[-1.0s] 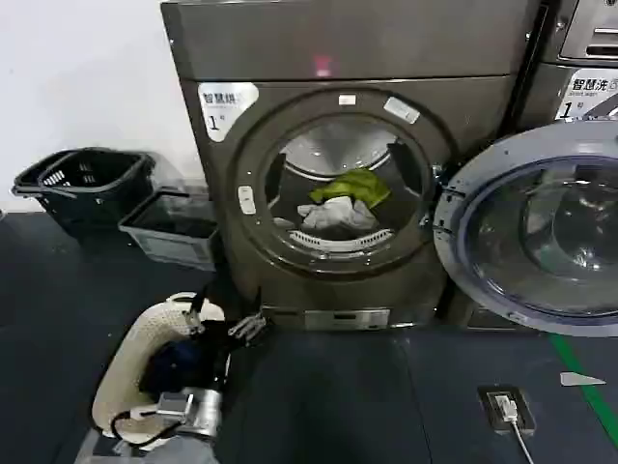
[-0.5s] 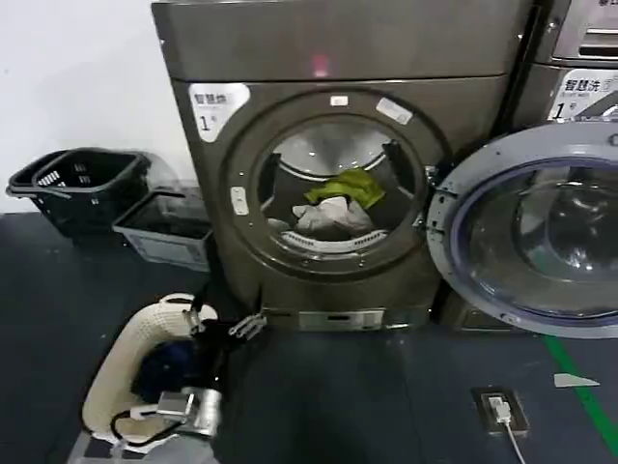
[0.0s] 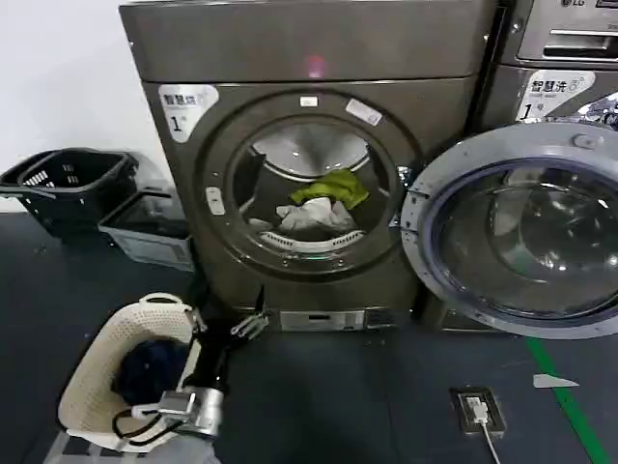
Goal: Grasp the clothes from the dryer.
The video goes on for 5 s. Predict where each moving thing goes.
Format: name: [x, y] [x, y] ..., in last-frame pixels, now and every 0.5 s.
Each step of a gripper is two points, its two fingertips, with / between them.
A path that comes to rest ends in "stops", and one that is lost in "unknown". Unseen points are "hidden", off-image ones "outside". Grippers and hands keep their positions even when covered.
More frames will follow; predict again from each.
white garment with red print: [315, 217] [299, 217] [282, 217] [270, 219] [272, 226] [274, 236] [277, 248] [279, 259] stops
black two-finger gripper: [210, 283]/[263, 285] [210, 282]/[264, 285] [211, 280]/[264, 283] [210, 277]/[262, 281] [204, 275]/[257, 277] [202, 275]/[254, 278] [203, 273]/[255, 277] [201, 273]/[253, 276] [203, 258]/[254, 262] [223, 238]/[268, 243] [245, 240]/[283, 250]

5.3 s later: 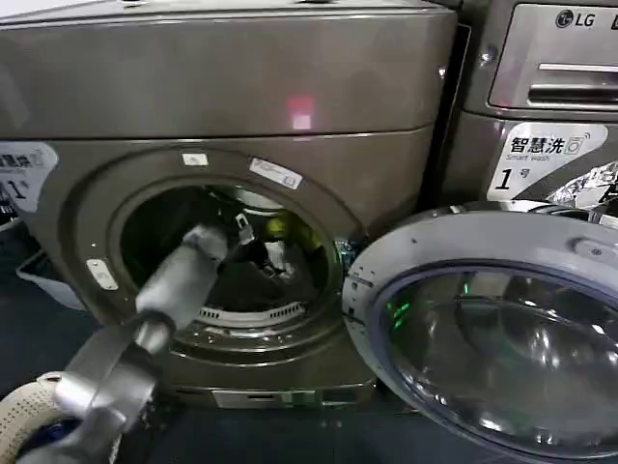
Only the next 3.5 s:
white garment with red print: [278, 262] [281, 263] [284, 264] [283, 264] [281, 260] [278, 251] [268, 245] [262, 243]
black two-finger gripper: [259, 242]/[292, 254] [258, 253]/[288, 259] [263, 260]/[282, 262] [271, 251]/[280, 254] [273, 230]/[281, 233] [261, 204]/[269, 206] [238, 190]/[246, 192] [230, 187]/[238, 188]

